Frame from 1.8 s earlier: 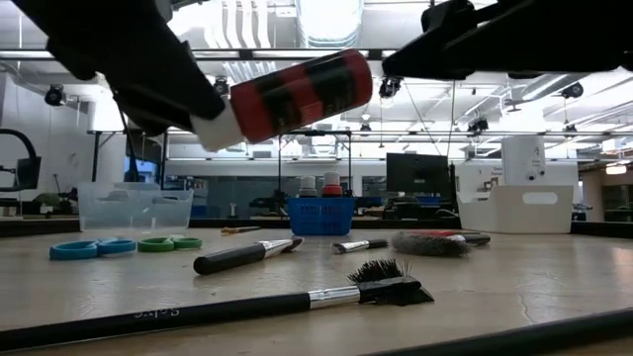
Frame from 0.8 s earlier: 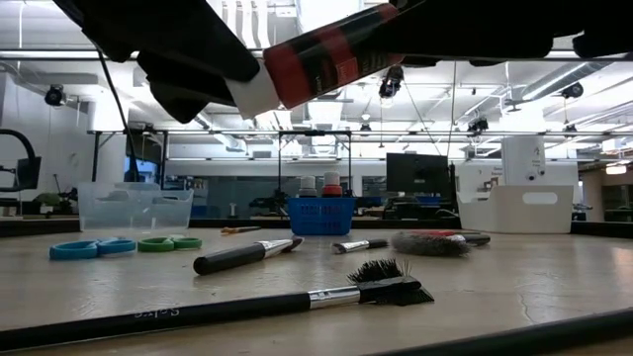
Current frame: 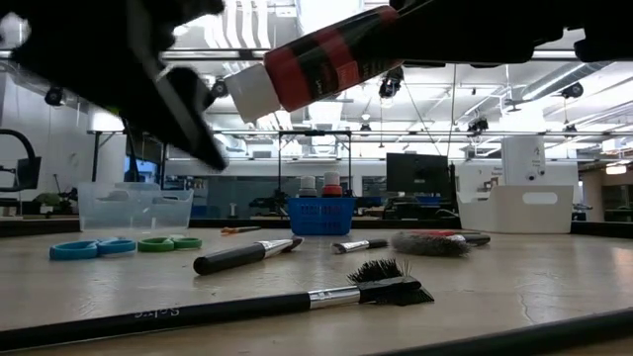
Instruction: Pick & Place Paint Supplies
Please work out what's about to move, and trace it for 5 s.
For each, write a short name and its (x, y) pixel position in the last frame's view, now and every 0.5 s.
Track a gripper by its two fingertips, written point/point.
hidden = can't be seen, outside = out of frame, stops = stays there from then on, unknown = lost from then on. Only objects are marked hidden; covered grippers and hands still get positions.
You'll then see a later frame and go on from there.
red paint bottle with white cap: (320, 62) (393, 11) hidden hidden hidden hidden hidden hidden hidden hidden (326, 52)
robot's left gripper: (217, 172)/(181, 158) (241, 137)/(205, 96) outside outside outside outside outside outside outside outside (306, 41)/(308, 45)
robot's right gripper: (370, 47)/(353, 51) outside outside outside outside outside outside outside outside outside outside

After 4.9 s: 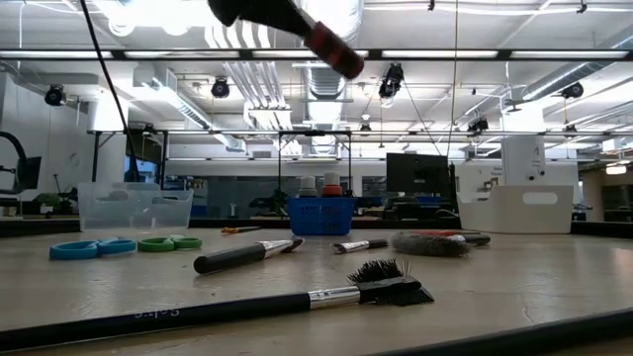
red paint bottle with white cap: (328, 45) (318, 77) (307, 108) (297, 139) (304, 148) (303, 166) (301, 184) (305, 189) (305, 194) (302, 201) (304, 202)
robot's left gripper: (306, 26)/(308, 31) (290, 75)/(291, 75) (292, 99)/(292, 98) (293, 118)/(292, 116) (301, 127)/(301, 126) (300, 148)/(299, 148) (298, 163)/(297, 163) (301, 168)/(301, 168) (303, 171)/(302, 171) (302, 180)/(302, 180) (301, 180)/(301, 180)
robot's right gripper: outside outside outside outside outside outside (485, 1)/outside (486, 4)/outside (486, 4)/outside (483, 7)/outside (483, 11)/(461, 3)

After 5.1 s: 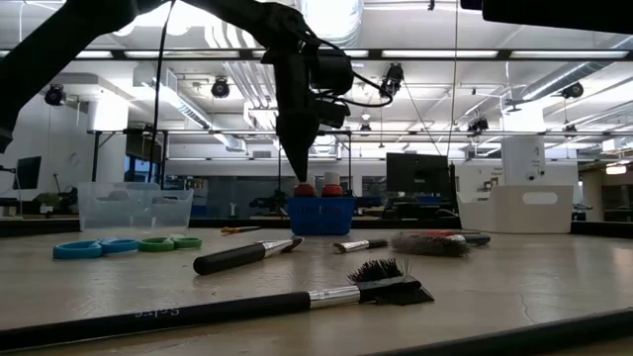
robot's left gripper: (301, 180)/(301, 180) (301, 174)/(301, 175) (292, 132)/(293, 130) (263, 92)/(261, 84) (218, 114)/(208, 105) (224, 121)/(202, 102) (261, 121)/(260, 107) (286, 157)/(299, 141) (276, 210)/(291, 197) (280, 245)/(296, 234) (287, 256)/(300, 249)

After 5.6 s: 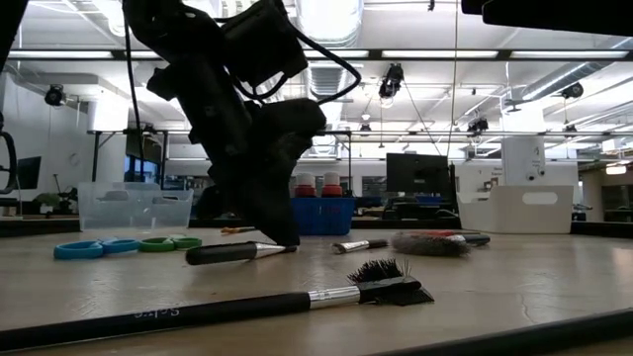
thick black-handled brush: (240, 252) (265, 215) (291, 177) (317, 129) (345, 73) (363, 40) (352, 44) (362, 74) (421, 72) (479, 88) (507, 144)
robot's left gripper: (285, 256)/(285, 256) (318, 194)/(318, 194) (355, 124)/(355, 124) (375, 13)/(375, 13) outside outside outside outside (285, 23)/(280, 13) (304, 25)/(305, 18) (298, 30)/(299, 22)
robot's right gripper: (483, 17)/(463, 9) (484, 21)/(463, 12) (462, 33)/(446, 38) (417, 48)/(404, 75) outside/(371, 31) outside/(353, 16) outside/(357, 2) (362, 25)/(361, 29) (416, 57)/(417, 58) (465, 73)/(467, 73) (495, 137)/(497, 136)

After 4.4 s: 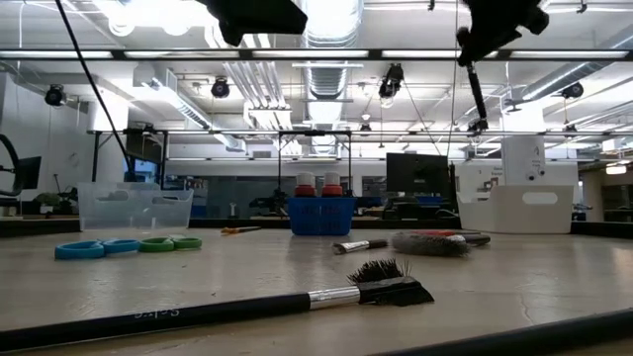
thick black-handled brush: (473, 77) (502, 133) (515, 158) (521, 175) (515, 192) hidden hidden hidden hidden hidden hidden
robot's left gripper: (303, 27)/(305, 20) (298, 29)/(299, 21) (290, 36)/(289, 28) (221, 10)/outside (208, 2)/outside (208, 3)/outside outside outside outside stops
robot's right gripper: (462, 65)/(463, 65) (496, 125)/(498, 124) (502, 157)/(504, 157) (509, 164)/(510, 164) (500, 174)/(506, 171) (489, 170)/(504, 163) (438, 131)/(446, 137) (441, 120)/(424, 130) (438, 191)/(415, 194) (427, 259)/(405, 253) (415, 245)/(410, 244)

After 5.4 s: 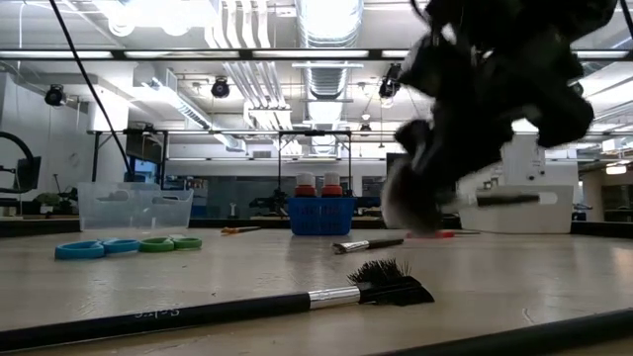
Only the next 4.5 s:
fluffy gray fan brush: (451, 200) (473, 100) (494, 130) (494, 157) (504, 176) hidden hidden hidden hidden hidden
robot's right gripper: (406, 200)/(406, 200) (430, 94)/(430, 94) (466, 127)/(466, 127) (472, 155)/(472, 155) (484, 177)/(484, 177) (481, 180)/(487, 173) (453, 175)/(465, 167) (450, 175)/(447, 180) (598, 119)/(544, 145) outside/(561, 134)

